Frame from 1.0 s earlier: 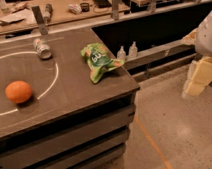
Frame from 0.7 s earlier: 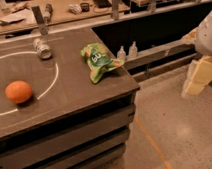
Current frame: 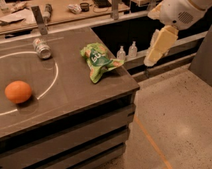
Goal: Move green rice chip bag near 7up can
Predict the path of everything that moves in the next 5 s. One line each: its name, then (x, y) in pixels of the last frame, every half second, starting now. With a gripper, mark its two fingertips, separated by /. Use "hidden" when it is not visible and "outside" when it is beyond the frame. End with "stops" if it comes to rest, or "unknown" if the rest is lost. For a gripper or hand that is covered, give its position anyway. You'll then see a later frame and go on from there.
green rice chip bag: (100, 61) (100, 61) (100, 61) (100, 61) (100, 61) (100, 61) (98, 61) (96, 62) (94, 62) (95, 62) (97, 59)
robot gripper: (148, 64)/(149, 15) (112, 54)/(119, 12) (96, 58)/(104, 21) (90, 68)/(99, 30) (93, 77)/(101, 40) (95, 81)/(102, 45) (96, 79)/(101, 51) (96, 74)/(98, 57) (95, 69)/(96, 60) (95, 68)/(97, 59) (99, 63)/(101, 54)

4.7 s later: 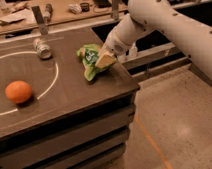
green rice chip bag: (95, 61) (99, 59) (100, 57) (96, 51) (89, 46) (81, 43) (74, 41) (70, 40) (68, 43) (67, 47) (67, 47)
robot gripper: (96, 66)/(98, 57) (100, 61)/(102, 53) (102, 57)/(104, 50) (98, 49)/(100, 42) (90, 43)/(92, 37) (80, 39)/(82, 33) (73, 37)/(74, 32) (68, 36)/(69, 31) (65, 40)/(65, 30) (64, 50)/(64, 24) (67, 56)/(67, 17)

